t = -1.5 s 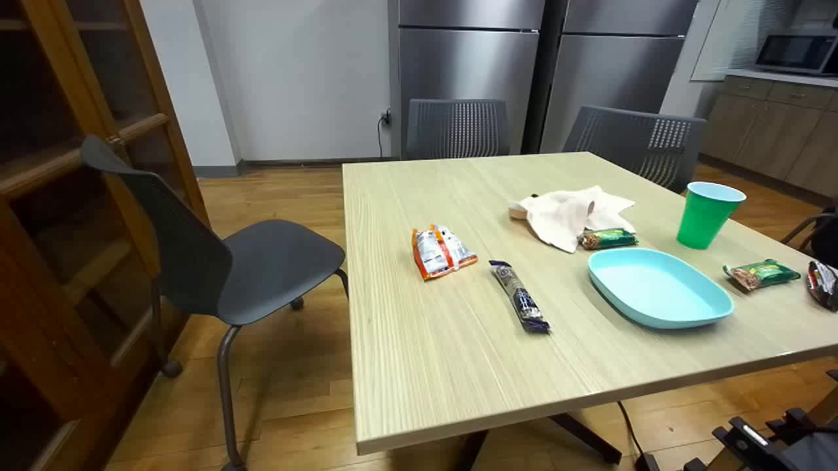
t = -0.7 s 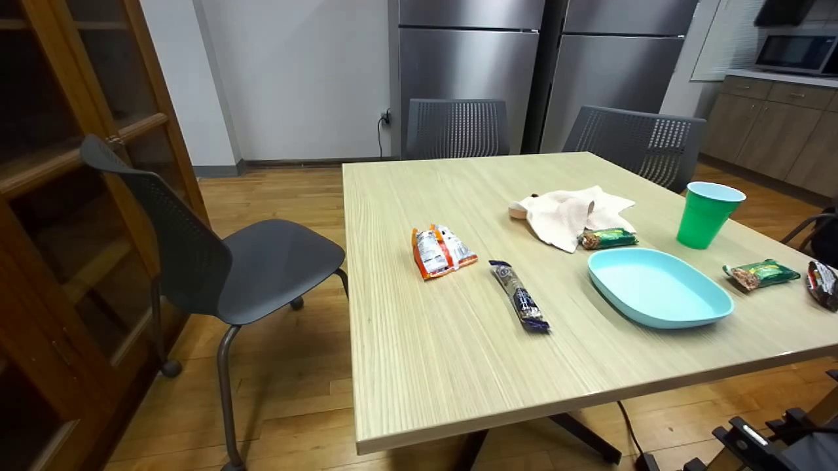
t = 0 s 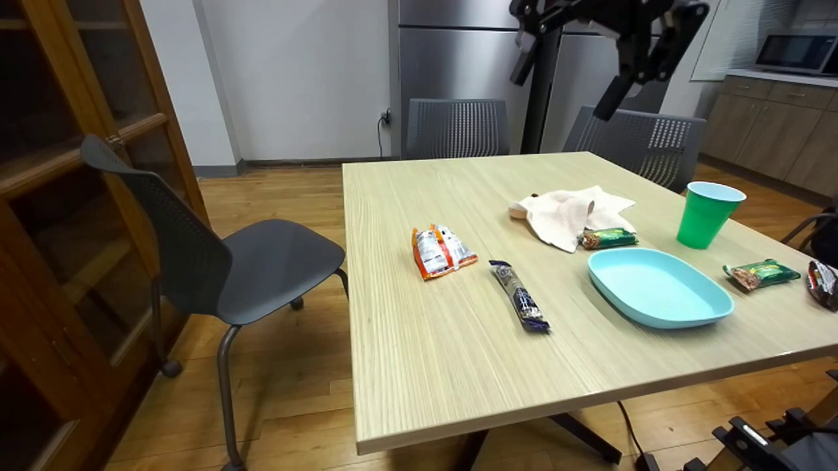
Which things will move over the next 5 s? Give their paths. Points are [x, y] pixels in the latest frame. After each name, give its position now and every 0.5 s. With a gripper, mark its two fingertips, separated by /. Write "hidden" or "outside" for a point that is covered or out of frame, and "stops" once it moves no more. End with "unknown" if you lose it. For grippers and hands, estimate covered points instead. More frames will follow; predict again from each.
gripper: [594, 116]/[520, 86] [568, 179]/[502, 161] [569, 206]/[508, 202] [562, 220]/[506, 222] [560, 243]/[506, 248] [561, 246]/[507, 250] [559, 248]/[506, 252] [553, 276]/[502, 284] [544, 279]/[496, 287] [530, 286]/[500, 291] [517, 285]/[505, 287]

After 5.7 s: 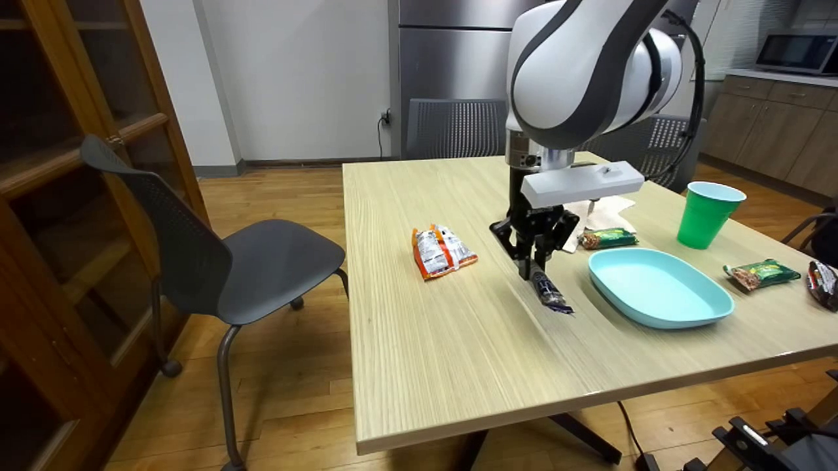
dark blue snack bar: [540, 281] [587, 272] [629, 260] [651, 260] [646, 269] [631, 275] [617, 281] stops
gripper: [537, 273]/[526, 276] [580, 263]/[568, 266] [624, 253]/[611, 256] [651, 250]/[640, 253] [640, 264]/[629, 267] [626, 277]/[613, 281] [626, 260]/[589, 268] [632, 232]/[585, 238] [646, 224]/[593, 215] [656, 217]/[604, 204] [655, 218]/[603, 205]

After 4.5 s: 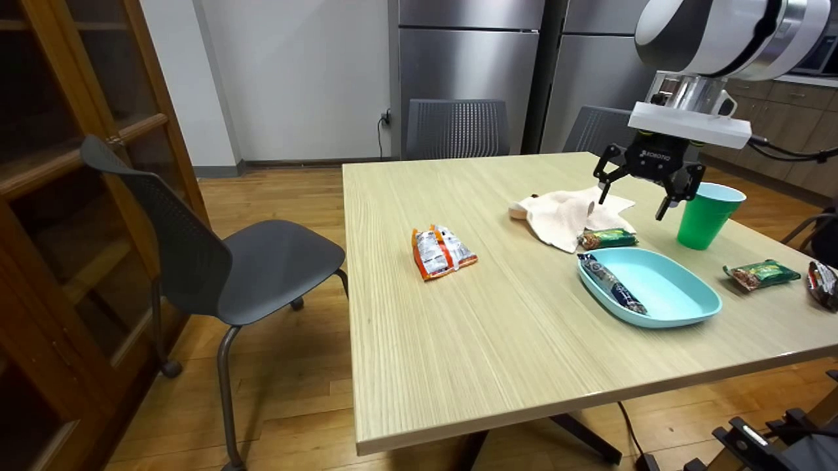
green granola bar: [608, 238] [608, 238] [608, 238] [608, 238] [608, 238] [608, 238] [607, 238] [605, 238] [607, 230] [621, 226] [635, 234]
gripper: [656, 217]/[603, 204] [655, 219]/[602, 205] [638, 218]/[591, 199] [630, 221]/[590, 202] [629, 233]/[592, 214] [627, 243]/[593, 224] [627, 246]/[593, 227] [616, 245]/[599, 235] [615, 240]/[601, 232] [633, 227]/[615, 220] [649, 241]/[627, 237]

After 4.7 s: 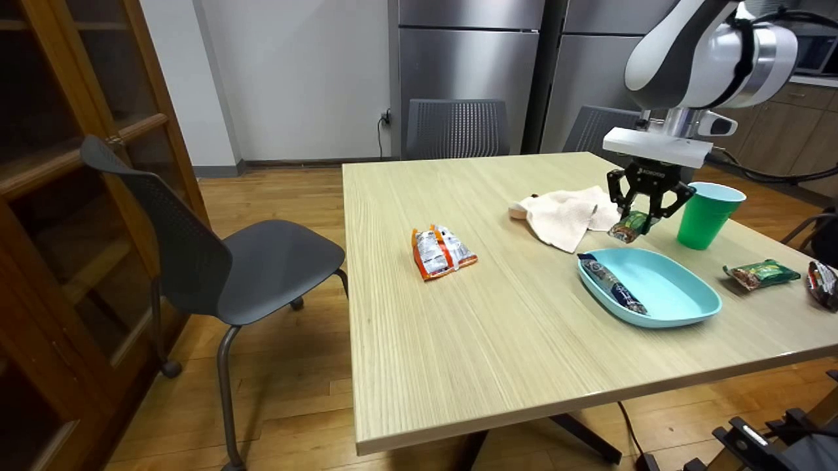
green granola bar: [631, 226] [637, 241] [644, 256] [648, 268] [644, 275] [638, 284] stops
gripper: [644, 231]/[624, 225] [648, 249]/[626, 247] [648, 259]/[627, 260] [649, 265]/[629, 270] [644, 268]/[624, 274] [660, 255]/[615, 267] [677, 245]/[621, 244] [691, 239]/[632, 224] [705, 242]/[650, 219] stops

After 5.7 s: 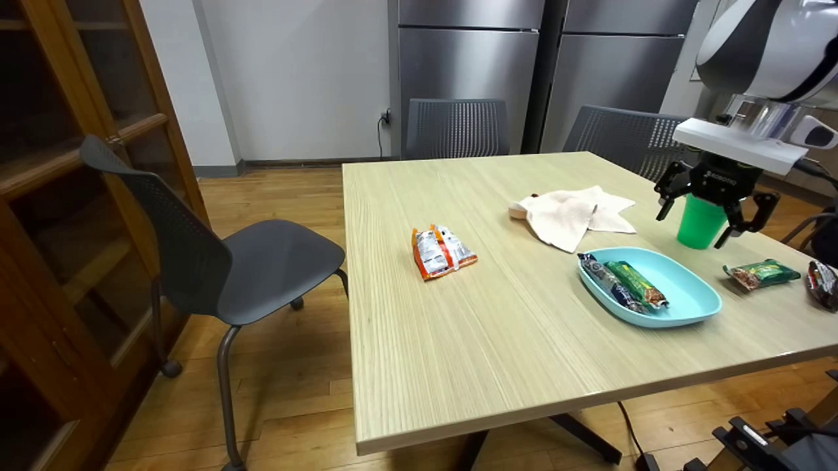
green granola bar: [761, 275] [761, 275] [761, 275] [761, 275] [761, 275] [757, 273] [749, 266] [743, 255] [729, 248] [711, 244] [698, 248]
gripper: [717, 245]/[662, 221] [753, 252]/[697, 226] [767, 261]/[715, 234] [771, 274]/[720, 248] [771, 287]/[719, 261] [764, 285]/[720, 263] [748, 280]/[726, 269] [740, 272]/[717, 261] [739, 263]/[713, 252] [718, 255]/[691, 249] [699, 260]/[674, 259]

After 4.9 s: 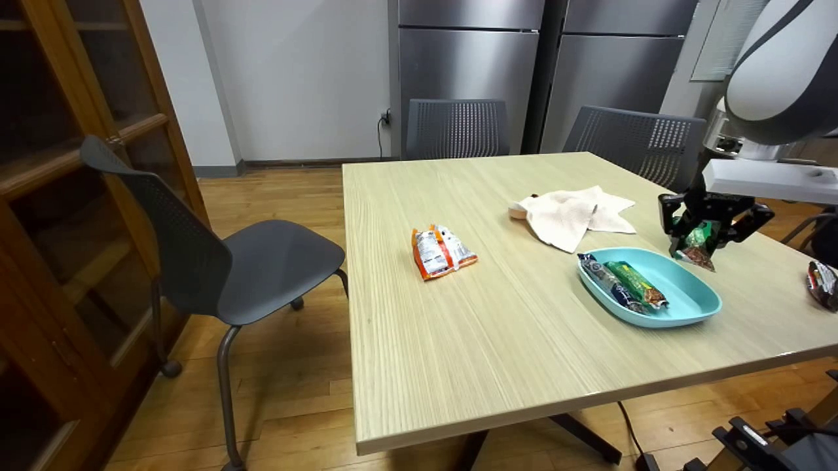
green granola bar: [699, 243] [694, 257] [683, 263] [680, 270] [674, 283] stops
gripper: [701, 257]/[675, 255] [702, 266]/[680, 271] [696, 272]/[679, 281] [693, 280]/[677, 290] [695, 275]/[654, 287] [713, 258]/[655, 255] [754, 253]/[689, 239] [803, 252]/[734, 228] [837, 249]/[766, 223] outside/[784, 243] outside/[805, 264]

